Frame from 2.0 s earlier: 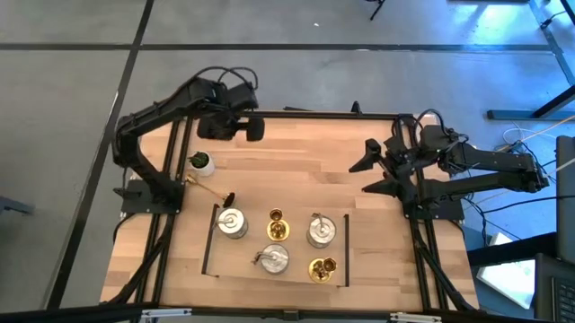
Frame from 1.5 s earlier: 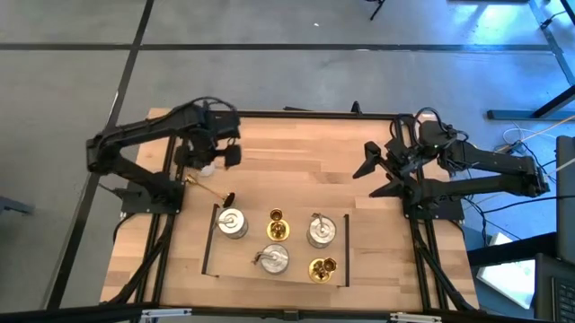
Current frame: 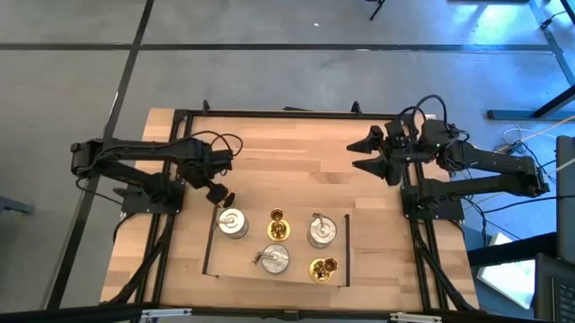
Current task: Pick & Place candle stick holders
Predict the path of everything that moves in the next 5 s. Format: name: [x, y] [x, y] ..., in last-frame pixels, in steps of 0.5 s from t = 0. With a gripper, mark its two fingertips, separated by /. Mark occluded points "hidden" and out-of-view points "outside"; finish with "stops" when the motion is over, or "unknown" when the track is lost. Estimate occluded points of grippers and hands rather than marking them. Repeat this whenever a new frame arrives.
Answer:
gold candlestick holder: [211, 190] [214, 188] [223, 181] hidden [219, 167] [218, 165] [218, 164] [219, 164] [220, 164] stops
robot's left gripper: [200, 188]/[214, 200] [197, 199]/[216, 201] [214, 192]/[229, 187] [241, 183]/[253, 180] [228, 173]/[239, 175] [214, 166]/[225, 170] [218, 152]/[226, 159] [219, 158]/[226, 165] [224, 158]/[231, 165] [224, 163]/[230, 169] [230, 167]/[231, 167]
robot's right gripper: [352, 164]/[346, 149] [346, 171]/[339, 157] [358, 193]/[343, 180] [363, 199]/[346, 185] [357, 195]/[342, 180] [351, 190]/[338, 175] [346, 183]/[336, 168] stops

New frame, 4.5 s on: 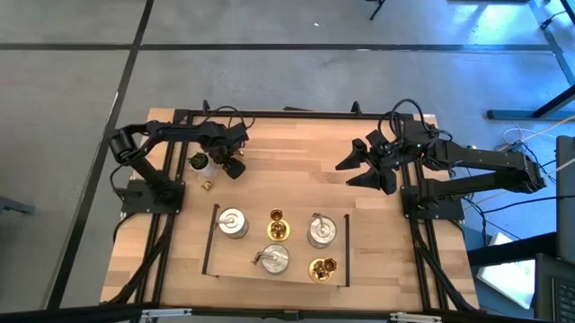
gold candlestick holder: [223, 166] [225, 165] [255, 138] [282, 117] [298, 121] [313, 126] [320, 133] [328, 141] stops
robot's left gripper: [224, 163]/[230, 169] [230, 167]/[231, 167] [259, 137]/[260, 137] [293, 112]/[294, 113] [313, 115]/[313, 115] [321, 120]/[321, 120] [339, 132]/[339, 132] [340, 137]/[340, 137] [340, 136]/[340, 136] [339, 131]/[339, 131] [339, 131]/[339, 131]
robot's right gripper: [346, 183]/[336, 169] [346, 183]/[336, 169] [346, 184]/[336, 170] [347, 183]/[336, 170] [354, 174]/[339, 161] [351, 165]/[337, 158] [341, 168]/[331, 163] [335, 159]/[326, 154] [340, 151]/[328, 147] [336, 154]/[326, 151] [336, 154]/[326, 151]

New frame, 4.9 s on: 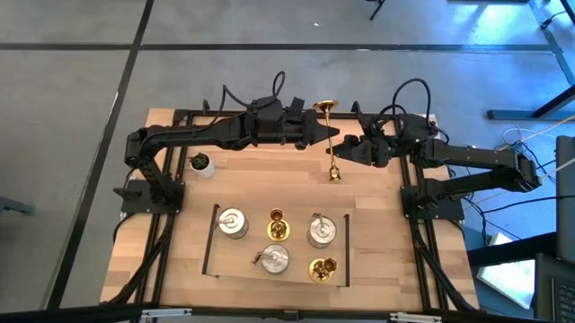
robot's left gripper: [339, 131]/[339, 131] [339, 132]/[339, 132] [339, 132]/[339, 132] [339, 131]/[339, 131] [339, 131]/[339, 131] [340, 138]/[340, 137] [340, 136]/[340, 136] [337, 136]/[338, 135] [326, 139]/[330, 138] [303, 160]/[308, 163] [293, 131]/[295, 144]
robot's right gripper: [336, 154]/[326, 151] [337, 155]/[326, 152] [338, 151]/[327, 149] [335, 152]/[325, 151] [331, 155]/[322, 155] [326, 156]/[322, 156] [324, 157]/[324, 157] [324, 159]/[324, 159] [324, 161]/[323, 161] [324, 164]/[324, 164] [326, 149]/[326, 149]

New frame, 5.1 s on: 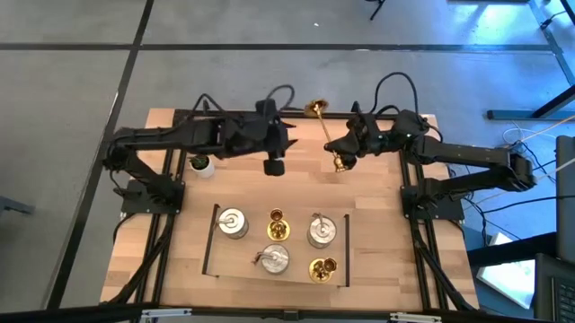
gold candlestick holder: [327, 134] [318, 132] [311, 132] [309, 134] [309, 135] [308, 137] [307, 142] [295, 157] [280, 173] [266, 189] [244, 235]
robot's left gripper: [295, 128]/[297, 140] [306, 121]/[306, 131] [309, 124]/[308, 133] [311, 127]/[309, 135] [311, 128]/[311, 129] [306, 136]/[306, 137] [312, 145]/[312, 146] [305, 139]/[306, 140] [287, 148]/[287, 148] [278, 187]/[278, 187] [254, 239]/[254, 240]
robot's right gripper: [325, 147]/[325, 147] [313, 147]/[312, 148] [306, 144]/[306, 145] [305, 145]/[304, 145] [307, 141]/[305, 144] [317, 135]/[310, 142] [335, 120]/[322, 125] [347, 120]/[332, 124] [349, 133]/[335, 135] [348, 136]/[334, 137] [355, 153]/[339, 153]

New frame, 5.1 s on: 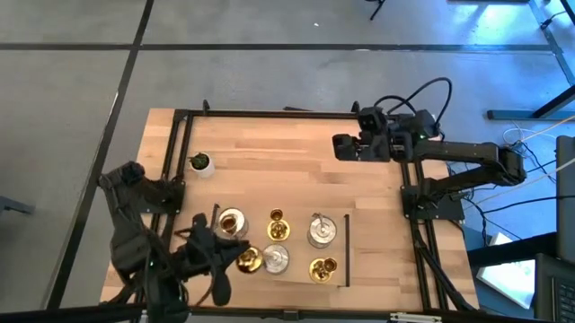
gold candlestick holder: [240, 244] [237, 255] [232, 258] [220, 221] [209, 184] [198, 146] [199, 182] [203, 218] [219, 249] [223, 250] [225, 252]
robot's left gripper: [250, 243]/[251, 244] [245, 253]/[245, 254] [239, 258]/[239, 259] [238, 242]/[238, 243] [226, 179]/[226, 180] [207, 148]/[208, 148] [217, 179]/[217, 180] [211, 223]/[211, 223] [231, 251]/[231, 252] stops
robot's right gripper: [356, 157]/[339, 157] [331, 148]/[325, 144] [341, 144]/[337, 140] [340, 155]/[336, 150] [340, 154]/[336, 150] [339, 152]/[336, 147] [338, 133]/[337, 128] [337, 132]/[337, 128] [337, 131]/[337, 128] [337, 137]/[336, 133] [336, 137]/[336, 133]

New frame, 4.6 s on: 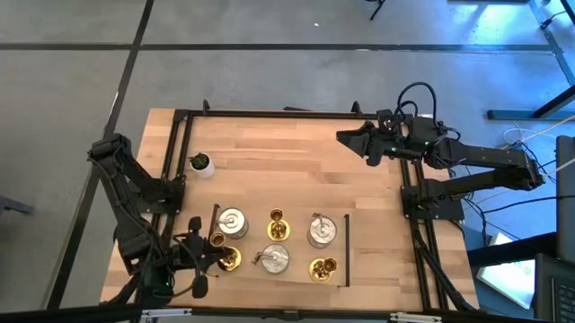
robot's left gripper: [232, 252]/[232, 253] [232, 250]/[233, 250] [235, 255]/[235, 256] [235, 256]/[235, 258] [233, 257]/[234, 263] [231, 255]/[233, 264] [224, 258]/[225, 268] [210, 235]/[212, 243] [215, 180]/[217, 182] [260, 143]/[260, 143] [302, 140]/[302, 140]
robot's right gripper: [336, 138]/[336, 134] [337, 137]/[336, 133] [337, 137]/[336, 133] [336, 137]/[336, 133] [336, 137]/[336, 134] [336, 138]/[336, 134] [336, 138]/[336, 134] [336, 143]/[336, 137] [359, 153]/[355, 145] [393, 165]/[390, 161] [401, 173]/[401, 173]

